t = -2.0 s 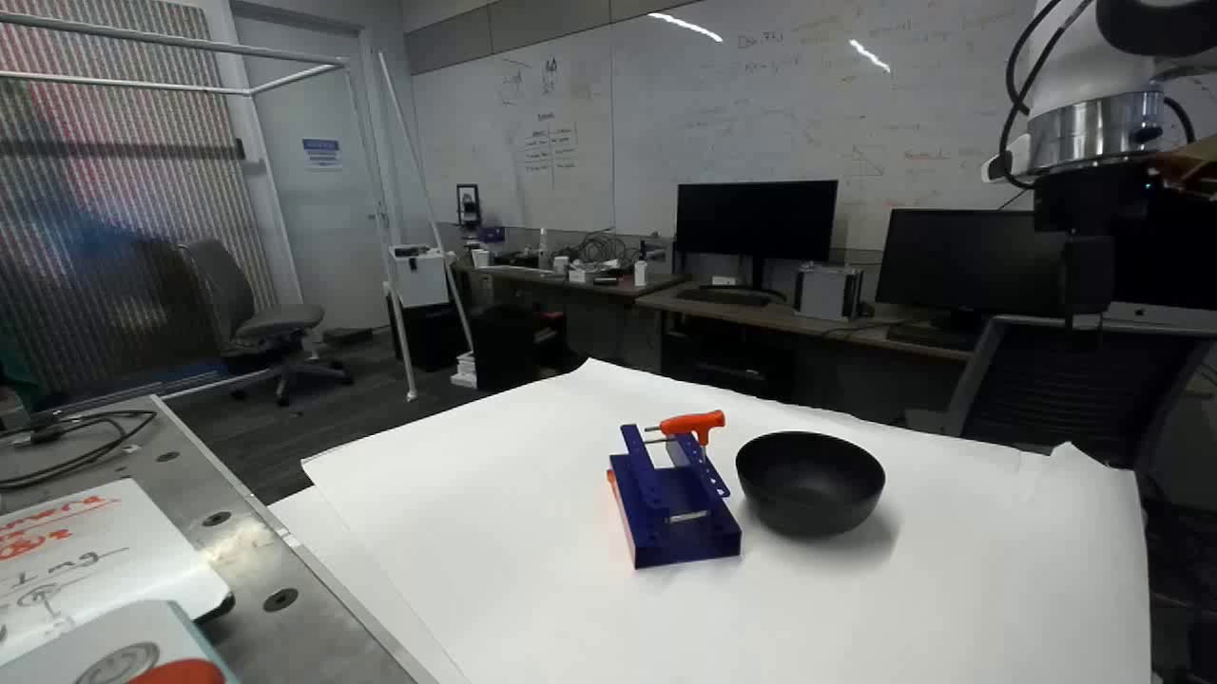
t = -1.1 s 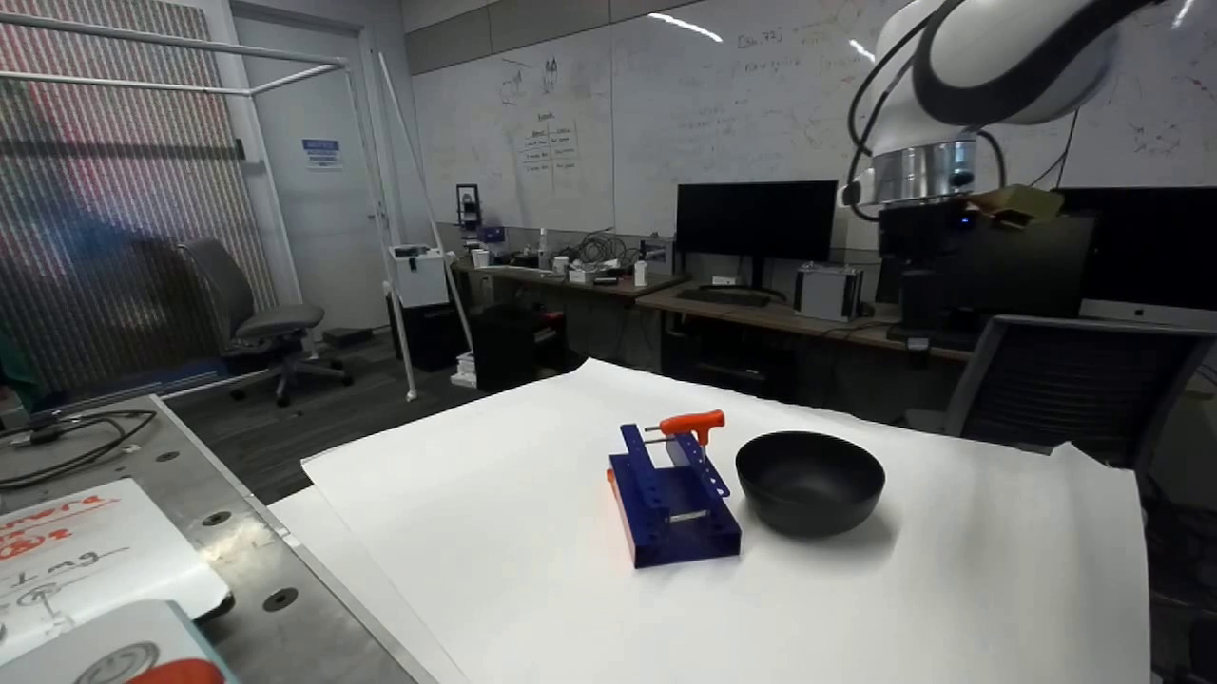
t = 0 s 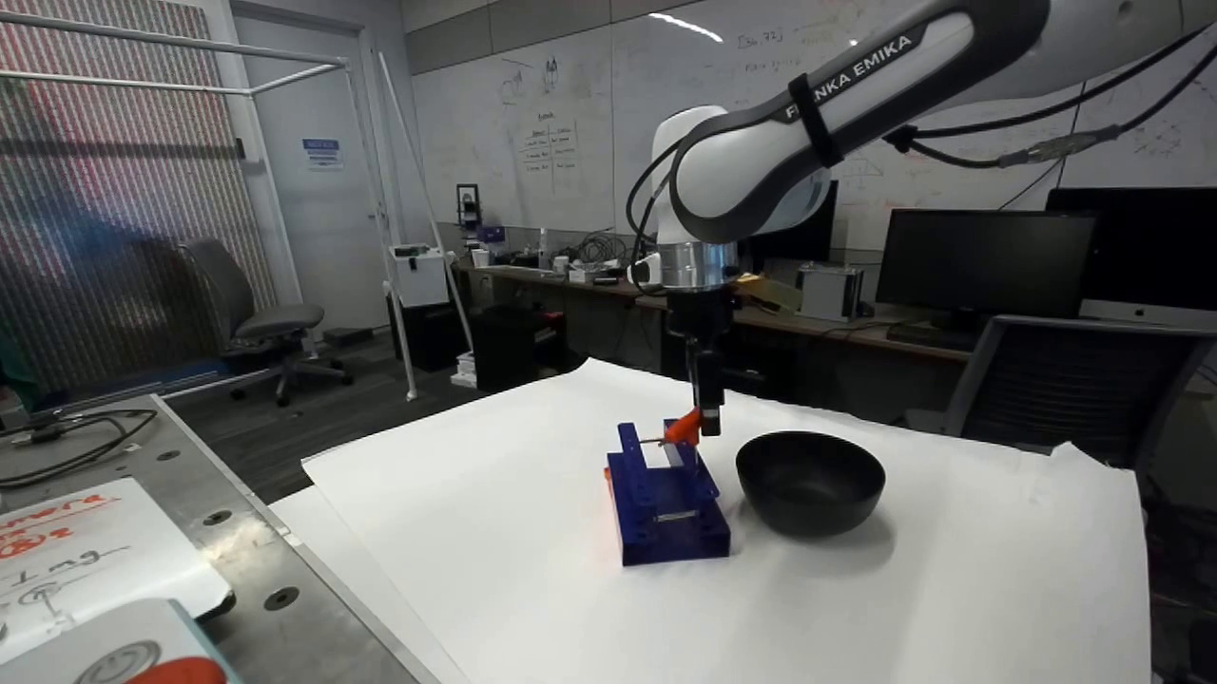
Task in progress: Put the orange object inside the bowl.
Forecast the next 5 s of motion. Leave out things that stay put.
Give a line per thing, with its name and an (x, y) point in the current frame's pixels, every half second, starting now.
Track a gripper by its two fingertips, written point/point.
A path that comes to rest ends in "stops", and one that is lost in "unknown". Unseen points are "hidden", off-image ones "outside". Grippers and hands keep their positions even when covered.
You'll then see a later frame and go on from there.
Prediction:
orange T-handle hex key: (685, 441) (682, 439) (684, 440) (688, 440) (686, 439) (684, 440) (692, 435) (701, 417) (713, 397) (717, 361) (739, 340)
gripper: (703, 409)/(711, 436) (693, 407)/(708, 433) (702, 423)/(717, 439) (706, 427)/(725, 442) (695, 421)/(727, 441) (672, 424)/(698, 447) (676, 437)/(684, 445) (692, 430)/(696, 434) (706, 409)/(709, 413) (708, 373)/(711, 376) (729, 348)/(732, 351)

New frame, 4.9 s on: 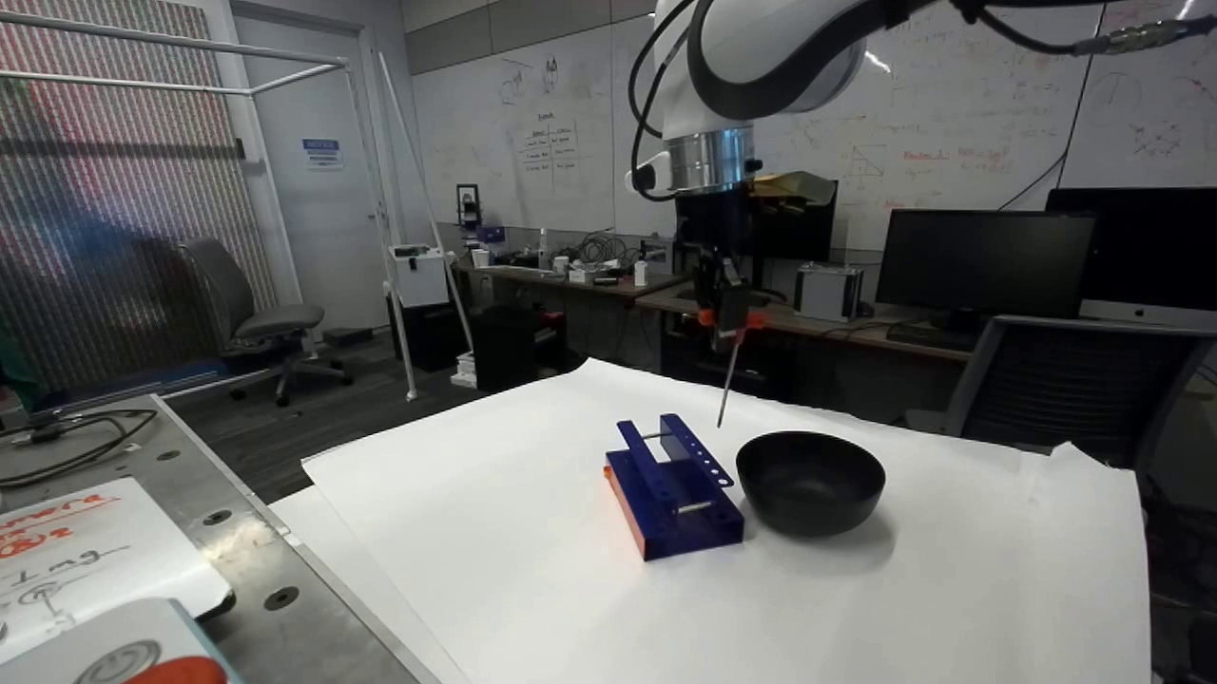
orange T-handle hex key: (730, 342) (763, 338) (795, 367) (793, 400) (779, 417) (787, 427) (812, 435) (775, 446) (761, 450) stops
black bowl: (810, 483) (810, 483) (810, 483) (810, 483) (810, 483) (820, 483) stops
gripper: (722, 351)/(725, 354) (756, 348)/(758, 351) (787, 377)/(789, 379) (791, 414)/(793, 417) (780, 441)/(781, 444) (793, 459)/(795, 463) (810, 458)/(821, 473) (806, 440)/(826, 463) (785, 407)/(797, 427) (768, 381)/(767, 394) (773, 384)/(770, 392)

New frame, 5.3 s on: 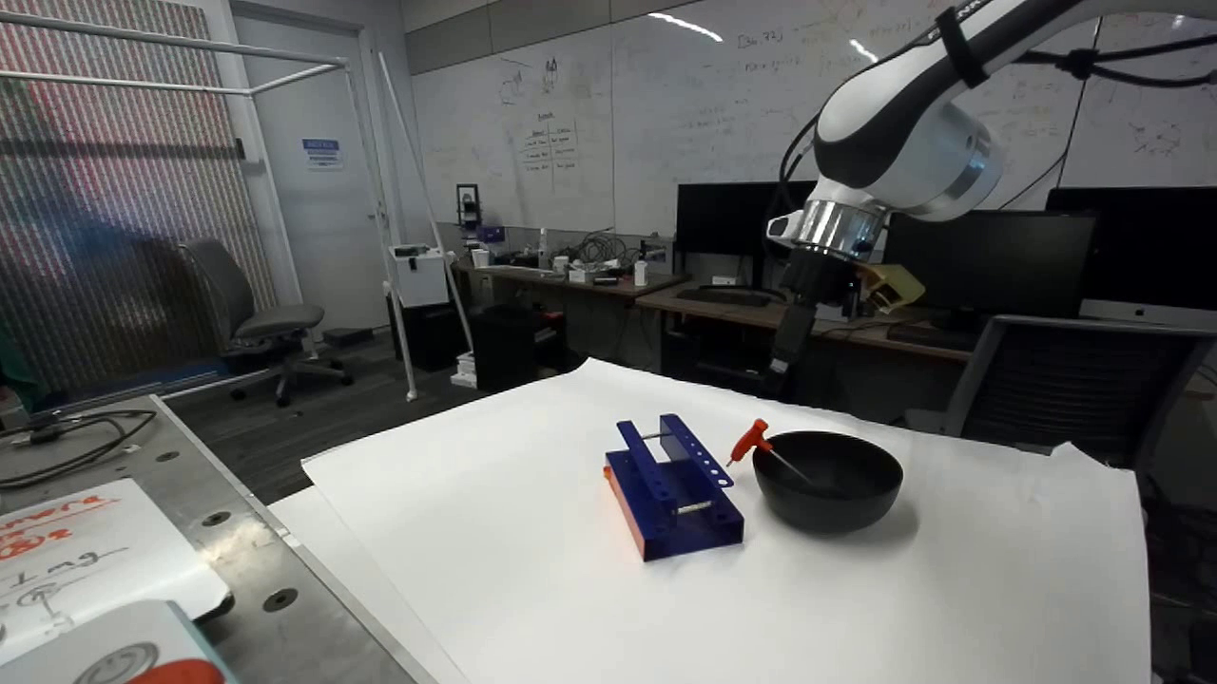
orange T-handle hex key: (764, 448) (764, 448) (764, 448) (764, 448) (764, 448) (764, 450) (754, 436) (726, 395) (699, 354) (660, 357) (649, 369)
gripper: (774, 385)/(771, 394) (759, 370)/(749, 393) (759, 398)/(748, 424) (754, 414)/(743, 439) (759, 424)/(749, 449) (756, 440)/(752, 451) (751, 439)/(749, 445) (744, 374)/(743, 380) (712, 319)/(712, 325) (659, 340)/(659, 344) (641, 355)/(641, 358)

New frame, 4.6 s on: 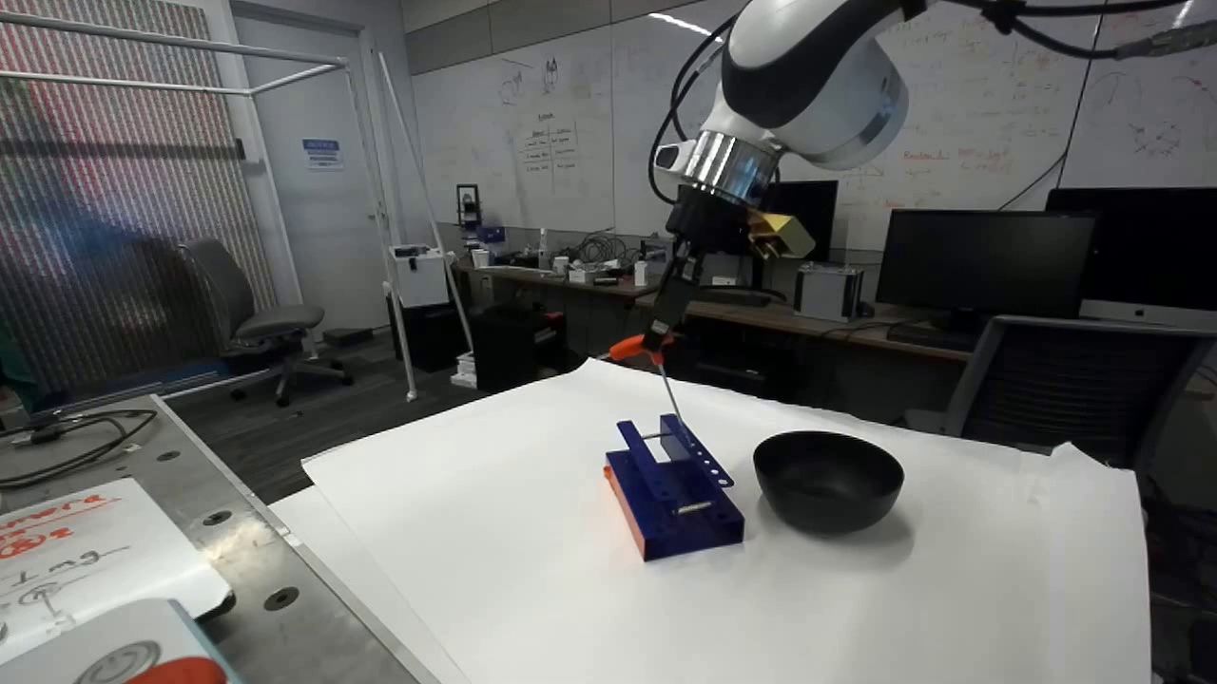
orange T-handle hex key: (650, 363) (649, 370) (679, 376) (700, 385) (700, 381) (698, 375) (698, 373) (698, 377) (698, 381) (698, 385) (700, 392)
gripper: (650, 347)/(650, 352) (645, 354)/(646, 358) (680, 360)/(682, 365) (702, 367)/(705, 372) (703, 369)/(705, 374) (701, 359)/(704, 363) (701, 357)/(703, 360) (702, 362)/(704, 365) (703, 366)/(705, 370) (702, 371)/(705, 374) (704, 377)/(706, 380)

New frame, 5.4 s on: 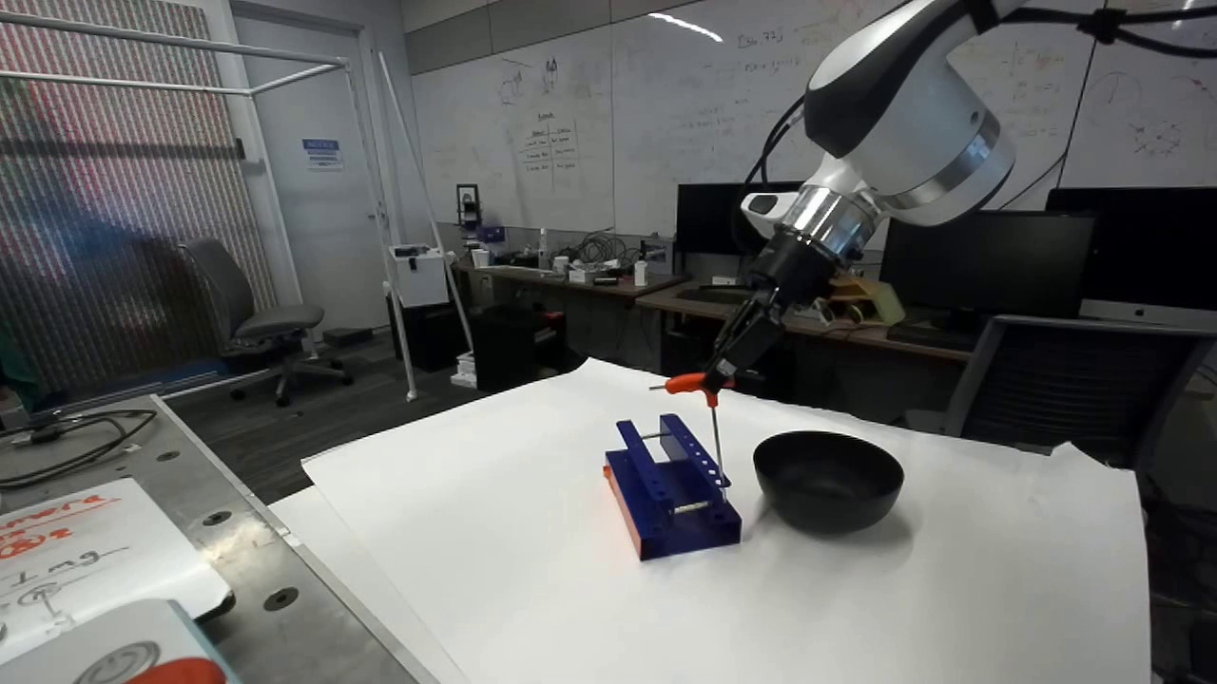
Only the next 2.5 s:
orange T-handle hex key: (704, 405) (700, 417) (700, 424) (700, 424) (698, 434) (695, 445)
gripper: (705, 391)/(708, 394) (702, 403)/(705, 407) (702, 410)/(705, 414) (702, 410)/(706, 414) (701, 413)/(706, 418) (700, 424)/(711, 437)

